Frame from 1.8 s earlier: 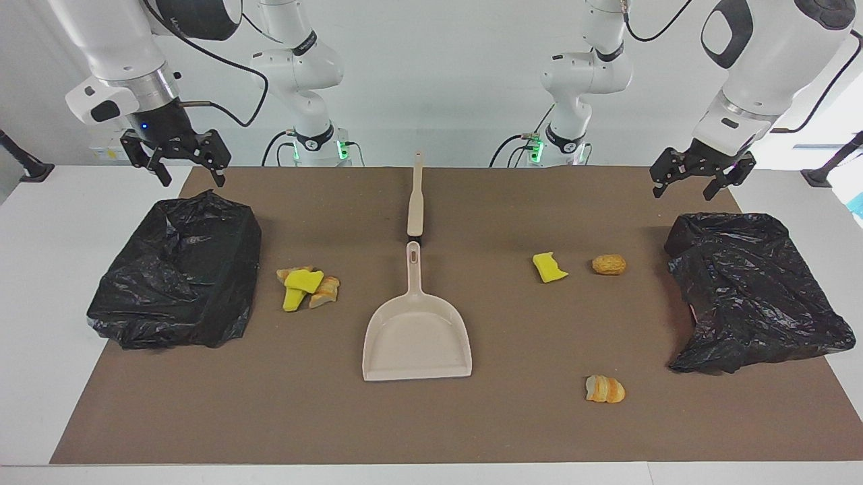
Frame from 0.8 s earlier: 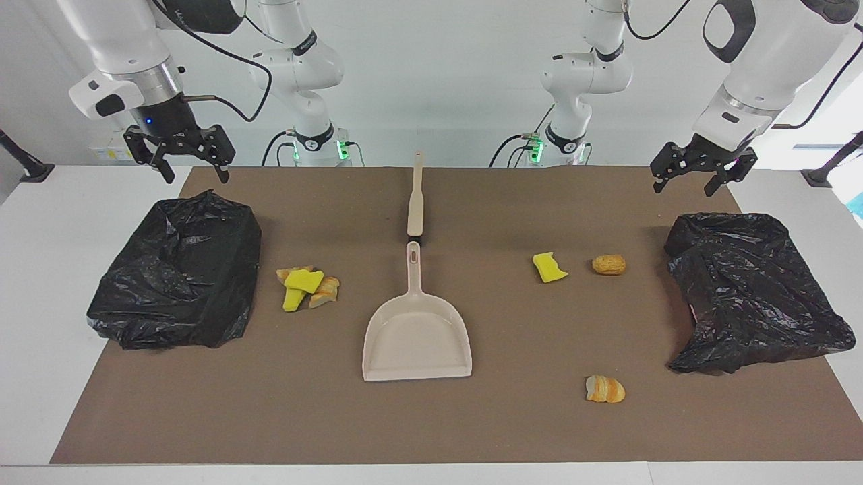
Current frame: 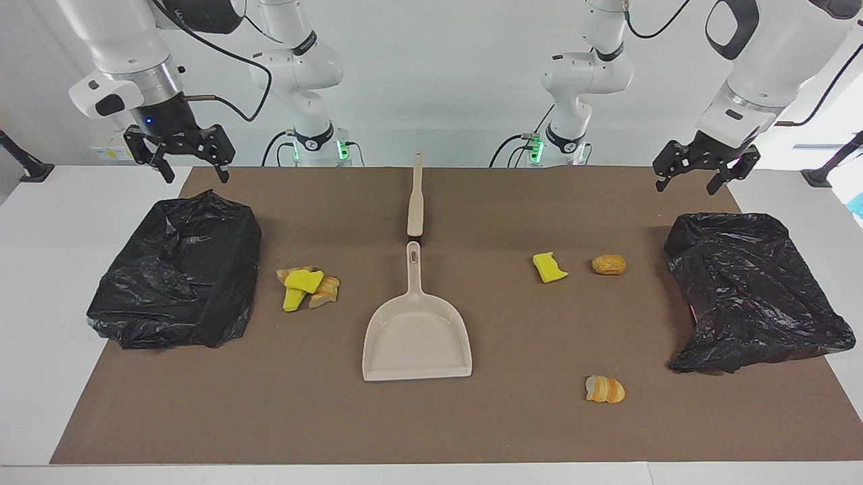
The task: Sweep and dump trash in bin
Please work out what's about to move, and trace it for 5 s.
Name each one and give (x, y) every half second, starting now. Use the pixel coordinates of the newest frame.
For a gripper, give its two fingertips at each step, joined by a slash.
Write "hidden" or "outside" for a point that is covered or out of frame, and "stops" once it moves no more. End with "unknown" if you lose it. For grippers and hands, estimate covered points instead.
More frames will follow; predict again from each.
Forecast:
beige hand brush: (415, 205) (415, 205) (415, 205) (415, 205) (415, 205) (415, 205) (415, 205) (413, 206) (430, 209) (464, 217) (545, 254)
robot's left gripper: (663, 188)/(710, 190) (650, 188)/(697, 191) (531, 164)/(576, 174) (445, 123)/(484, 135) (416, 124)/(452, 134) (398, 170)/(429, 180) (399, 175)/(428, 184) (409, 177)/(427, 182) (427, 180)/(436, 182) (482, 194)/(492, 194) (545, 225)/(556, 223)
robot's right gripper: (173, 180)/(223, 180) (173, 180)/(224, 180) (173, 180)/(224, 180) (173, 180)/(223, 180) (173, 180)/(223, 180) (173, 180)/(223, 180) (173, 180)/(223, 180) (173, 180)/(223, 180) (173, 181)/(224, 181) (216, 181)/(265, 182) (318, 224)/(362, 227)

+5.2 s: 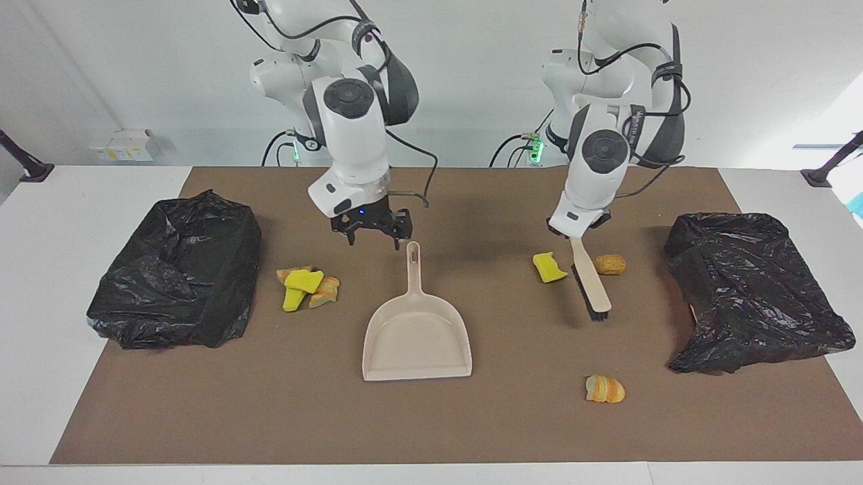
beige hand brush: (588, 276) (642, 290) (653, 316) (641, 350) (631, 364) (623, 369) (619, 353) (603, 287) (605, 265) (625, 261) (643, 254)
beige dustpan: (417, 329) (417, 329) (415, 329) (410, 329) (418, 316) (431, 298) (439, 274) (463, 244) stops
striped croissant piece: (604, 389) (604, 389) (604, 389) (604, 389) (602, 385) (599, 380) (596, 357) (577, 289) (569, 268) stops
robot's left gripper: (571, 238)/(581, 236) (631, 259)/(642, 257) (641, 287)/(653, 287) (632, 320)/(645, 323) (647, 341)/(659, 347) (648, 350)/(658, 357) (651, 312)/(658, 321) (630, 257)/(636, 265) (625, 236)/(634, 243) (646, 223)/(657, 226) (630, 214)/(640, 215)
robot's right gripper: (358, 244)/(399, 249) (401, 267)/(438, 270) (395, 269)/(431, 272) (408, 272)/(421, 273) (398, 269)/(411, 267) (374, 261)/(383, 252) (392, 253)/(393, 241) (417, 237)/(416, 226) stops

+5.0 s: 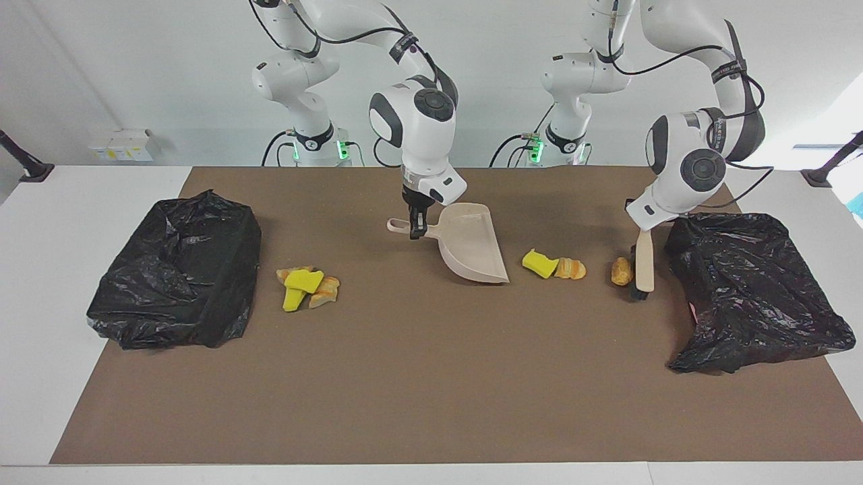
beige hand brush: (645, 255) (592, 247) (523, 236) (495, 228) (552, 248) (553, 252) (506, 239) (482, 235) (501, 239) (509, 235) (494, 224)
beige dustpan: (464, 241) (464, 243) (464, 243) (464, 243) (460, 245) (449, 251) (456, 251) (460, 251) (457, 253) (427, 256) (368, 258)
yellow sponge piece: (539, 264) (522, 263) (483, 252) (453, 239) (449, 241) (437, 247) (446, 248) (452, 249) (448, 251) (418, 252) (359, 252)
brown oval bread roll: (622, 271) (577, 273) (507, 261) (473, 251) (527, 255) (532, 250) (501, 233) (484, 225) (479, 228) (453, 231) (405, 233)
striped croissant piece: (569, 268) (550, 264) (501, 240) (472, 229) (472, 236) (461, 240) (458, 235) (456, 233) (454, 235) (429, 237) (378, 237)
robot's left gripper: (631, 214)/(641, 215) (582, 216)/(592, 216) (518, 206)/(527, 207) (485, 198)/(494, 198) (532, 221)/(541, 219) (533, 225)/(542, 223) (484, 214)/(493, 213) (459, 205)/(469, 205) (478, 211)/(487, 210) (512, 214)/(521, 211) (483, 197)/(493, 195)
robot's right gripper: (416, 240)/(415, 230) (416, 241)/(415, 230) (416, 241)/(415, 230) (416, 241)/(415, 230) (411, 243)/(411, 233) (397, 250)/(396, 239) (409, 250)/(408, 240) (410, 249)/(410, 239) (409, 250)/(409, 240) (381, 260)/(382, 249) (306, 247)/(311, 235)

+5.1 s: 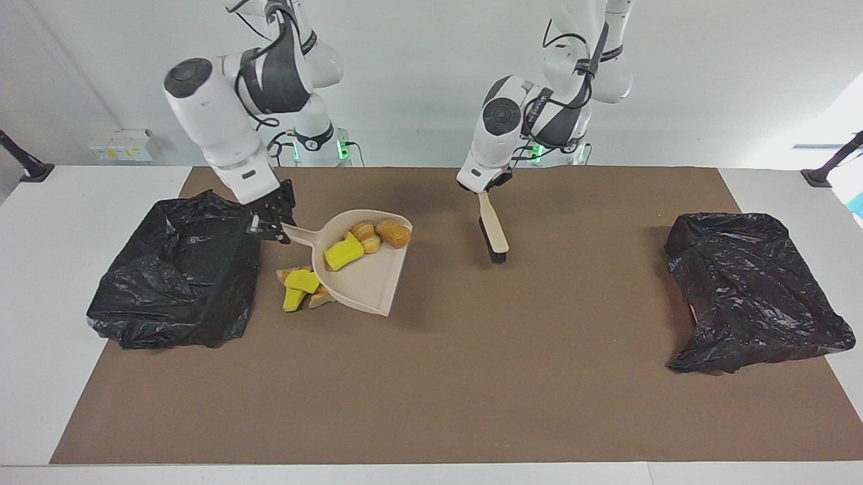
beige hand brush: (491, 221) (471, 213) (461, 212) stops
beige dustpan: (353, 259) (256, 240) (142, 240) (137, 240) (137, 232) (177, 207) (287, 227) (349, 253) (429, 313) (459, 329) (460, 331)
yellow sponge piece: (344, 252) (245, 234) (134, 232) (165, 238) (192, 244) stops
brown oval bread roll: (392, 233) (300, 218) (193, 226) (219, 229) (229, 225) stops
striped croissant piece: (365, 237) (273, 222) (163, 224) (189, 225) (213, 222) stops
robot's left gripper: (471, 191)/(480, 190) (453, 183)/(462, 182) (446, 190)/(466, 187) (454, 206)/(484, 197) (493, 236)/(524, 226) (541, 260)/(576, 254) (605, 246)/(644, 244) (641, 232)/(683, 232) (651, 217)/(696, 218) (652, 205)/(698, 206) (652, 205)/(698, 205)
robot's right gripper: (278, 240)/(285, 228) (141, 212)/(152, 202) (60, 204)/(70, 195) (67, 213)/(71, 201) (58, 210)/(60, 198) (101, 160)/(107, 149) (229, 177)/(241, 168) (349, 224)/(363, 219) (425, 259)/(439, 257) (447, 274)/(462, 273) (438, 250)/(478, 249)

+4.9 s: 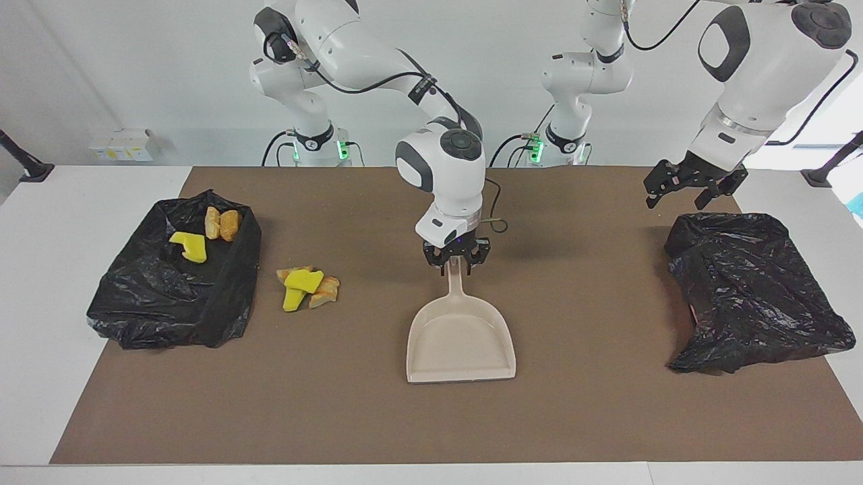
beige hand brush: (457, 212) (457, 212) (457, 212) (457, 211) (461, 210) (442, 210) (400, 209) (304, 242) (269, 266) (293, 278) (306, 269)
yellow and green sponge piece: (305, 280) (305, 280) (305, 280) (305, 280) (305, 280) (305, 280) (305, 280) (305, 280) (305, 280) (320, 278) (337, 274)
yellow sponge piece: (294, 298) (294, 298) (294, 298) (294, 298) (294, 298) (294, 298) (294, 298) (294, 298) (294, 298) (311, 297) (328, 293)
small croissant: (294, 275) (294, 275) (294, 275) (294, 275) (294, 275) (294, 275) (294, 275) (294, 275) (294, 275) (309, 269) (327, 261)
small croissant: (324, 291) (324, 291) (324, 291) (324, 291) (324, 291) (324, 291) (324, 291) (324, 291) (324, 291) (339, 289) (354, 286)
robot's left gripper: (652, 205)/(698, 206) (653, 205)/(698, 205) (653, 205)/(698, 205) (653, 205)/(698, 205) (652, 204)/(697, 205) (603, 208)/(649, 211) (529, 231)/(573, 235) (462, 256)/(501, 258) (440, 263)/(478, 265) (437, 272)/(471, 273) (451, 276)/(463, 277)
robot's right gripper: (440, 262)/(478, 261) (444, 184)/(481, 180) (436, 176)/(468, 169) (436, 182)/(466, 175) (447, 183)/(457, 181) (442, 179)/(451, 178) (385, 176)/(396, 176) (295, 203)/(306, 204) (259, 228)/(270, 228) (285, 243)/(295, 242) (291, 220)/(302, 220)

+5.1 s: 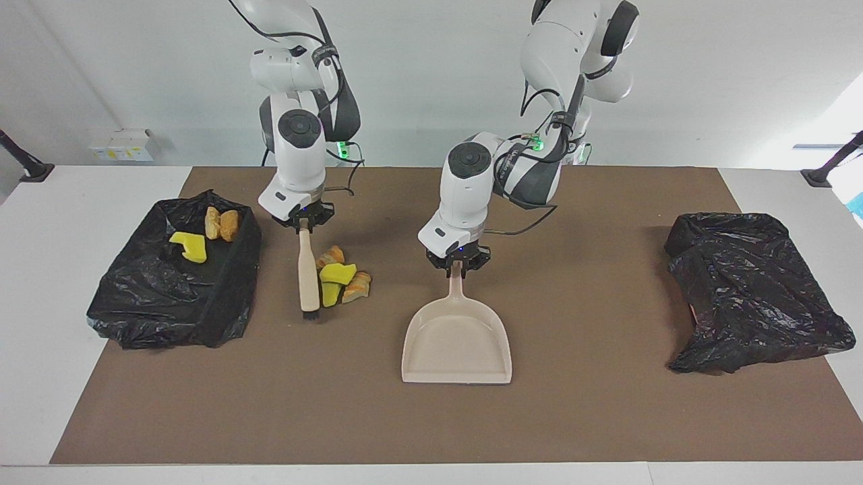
beige hand brush: (307, 268) (290, 246) (297, 250) (313, 260) (362, 261) (399, 253) (381, 225) (400, 207) (419, 191) (434, 208) (437, 210)
beige dustpan: (457, 331) (465, 321) (469, 306) (466, 295) (434, 268) (432, 264) (438, 268) (478, 273) (520, 278) (586, 278) (632, 276)
yellow and green sponge piece: (338, 273) (338, 272) (339, 272) (340, 271) (386, 264) (434, 244) (442, 248) (482, 251) (524, 255) (585, 256) (631, 253)
yellow sponge piece: (330, 292) (332, 292) (332, 292) (332, 292) (381, 287) (422, 276) (427, 286) (468, 291) (510, 296) (579, 299) (627, 296)
small croissant: (329, 260) (328, 260) (330, 259) (335, 257) (377, 252) (402, 243) (411, 249) (449, 251) (489, 252) (549, 253) (595, 251)
small croissant: (356, 286) (356, 286) (356, 286) (356, 286) (398, 280) (434, 267) (444, 272) (485, 277) (526, 282) (592, 282) (638, 280)
robot's left gripper: (452, 275)/(465, 276) (489, 251)/(501, 256) (501, 244)/(511, 252) (494, 245)/(499, 255) (482, 239)/(486, 248) (478, 236)/(481, 245) (486, 242)/(490, 251) (519, 254)/(523, 264) (578, 254)/(583, 265) (651, 252)/(658, 264) (729, 247)/(738, 258)
robot's right gripper: (287, 214)/(298, 214) (279, 209)/(289, 208) (306, 223)/(316, 222) (318, 229)/(328, 228) (351, 228)/(361, 226) (395, 216)/(404, 214) (371, 189)/(381, 187) (365, 152)/(375, 151) (414, 157)/(423, 157) (429, 179)/(438, 179) (424, 182)/(443, 181)

